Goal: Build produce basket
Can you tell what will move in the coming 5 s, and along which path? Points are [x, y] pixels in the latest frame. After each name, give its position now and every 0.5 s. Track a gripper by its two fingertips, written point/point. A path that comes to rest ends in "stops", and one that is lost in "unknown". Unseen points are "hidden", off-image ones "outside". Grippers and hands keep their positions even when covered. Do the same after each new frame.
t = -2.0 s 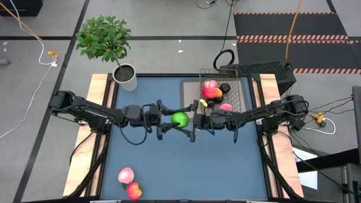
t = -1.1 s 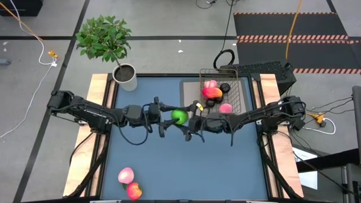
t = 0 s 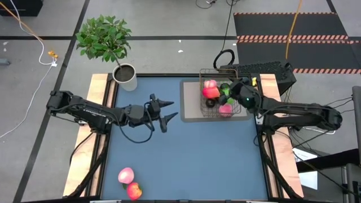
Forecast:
green lime: [226, 96] [221, 99] stops
robot's left gripper: [174, 103]/[178, 112] [171, 121]/[172, 131] [147, 151]/[147, 162] [126, 163]/[130, 173] [120, 163]/[123, 175] [124, 161]/[126, 174] [130, 155]/[134, 170] [133, 154]/[134, 169] [139, 152]/[142, 167] [144, 146]/[148, 159] [149, 144]/[150, 149]
robot's right gripper: [217, 86]/[228, 77] [211, 99]/[212, 87] [215, 107]/[211, 93] [214, 108]/[211, 93] [213, 108]/[210, 93] [206, 106]/[206, 92] stops

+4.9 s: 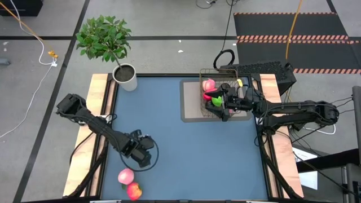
pink peach: [126, 176] [126, 176] [126, 176] [123, 177] [120, 178] [116, 180] [115, 180] [115, 180] hidden [115, 180] [116, 183]
robot's left gripper: [147, 145]/[149, 152] [158, 137]/[159, 140] [152, 149]/[151, 161] [124, 158]/[122, 172] [129, 151]/[127, 163] [129, 142]/[130, 157] [116, 162]/[122, 176] [115, 161]/[123, 174] [111, 175]/[119, 188] [114, 174]/[120, 188] [115, 178]/[119, 193]

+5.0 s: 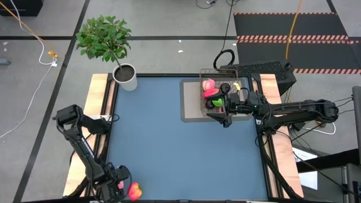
pink peach: [116, 183] [118, 181] [124, 169] [143, 148] [163, 131] [175, 124] [184, 120] [193, 108] [204, 94] [217, 81] [218, 81]
robot's left gripper: [115, 178]/[119, 193] [116, 177]/[120, 191] [119, 167]/[122, 180] [147, 142]/[147, 157] [170, 120]/[169, 134] [179, 116]/[178, 130] [187, 115]/[186, 129] [183, 109]/[185, 124] [172, 102]/[177, 117] [162, 103]/[168, 117] [153, 113]/[160, 126]
robot's right gripper: [207, 112]/[206, 97] [207, 112]/[206, 97] [207, 110]/[206, 95] [200, 115]/[197, 102] [186, 123]/[184, 114] [181, 125]/[180, 113] [180, 128]/[178, 117] [180, 121]/[180, 112] [202, 93]/[210, 84] [210, 80]/[220, 74] [210, 80]/[221, 73]

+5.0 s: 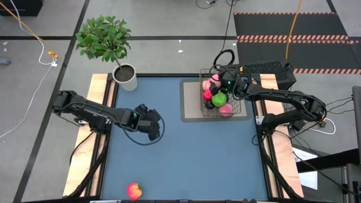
pink peach: [218, 81] [227, 89] stops
red and yellow pomegranate: [134, 191] [134, 191] [134, 191] [134, 191] [134, 191] [134, 191] [139, 188] [144, 185] [151, 184] [158, 184] [160, 181]
robot's left gripper: [153, 113]/[160, 126] [138, 124]/[145, 136] [135, 164]/[145, 173] [116, 181]/[127, 191] [118, 180]/[124, 194] [124, 173]/[122, 189] [133, 170]/[128, 186] [139, 173]/[133, 190] [151, 174]/[148, 190] [156, 174]/[153, 191] [164, 172]/[161, 189]
robot's right gripper: [210, 80]/[221, 73] [202, 77]/[212, 68] [202, 83]/[207, 71] [202, 81]/[208, 68] [196, 83]/[201, 70] [195, 88]/[199, 74] stops

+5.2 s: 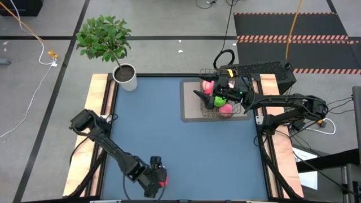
red and yellow pomegranate: [160, 179] [154, 179] [147, 185] [144, 188] [144, 188] [144, 187] [143, 183] [150, 168] [163, 148] [177, 133] [183, 134]
robot's left gripper: [164, 172]/[162, 186] [157, 170]/[160, 185] [158, 172]/[159, 181] [156, 171]/[159, 185] [142, 178]/[148, 190] [144, 180]/[149, 195] [145, 182]/[148, 193] [156, 166]/[158, 178] [170, 138]/[169, 151] [183, 125]/[182, 137] [191, 127]/[191, 140]
robot's right gripper: [194, 88]/[199, 75] [194, 89]/[199, 75] [194, 89]/[199, 75] [195, 88]/[199, 75] [195, 88]/[199, 75] [195, 88]/[199, 74] [195, 87]/[199, 74] [195, 89]/[198, 76] [193, 112]/[191, 99] [193, 131]/[191, 118] [195, 139]/[192, 126]

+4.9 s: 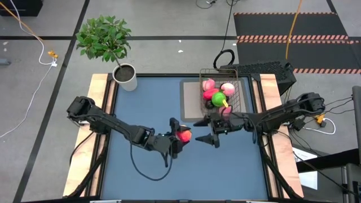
red and yellow pomegranate: [183, 134] [184, 131] [184, 128] [185, 126] [197, 104] [203, 95] [206, 91] [209, 87] stops
robot's left gripper: [190, 129]/[189, 140] [192, 124]/[192, 135] [192, 124]/[192, 135] [192, 122]/[192, 134] [182, 112]/[186, 126] [170, 103]/[177, 117] [165, 101]/[173, 112] [163, 100]/[172, 111] [155, 93]/[163, 103] [153, 108]/[153, 108] [147, 113]/[147, 113]
robot's right gripper: [195, 137]/[193, 125] [190, 138]/[188, 123] [183, 135]/[182, 122] [182, 132]/[182, 122] [189, 112]/[193, 102] [205, 86]/[213, 78] [207, 81]/[216, 74] [208, 84]/[217, 76] [211, 96]/[214, 86] [227, 105]/[227, 104] [231, 111]/[231, 111]

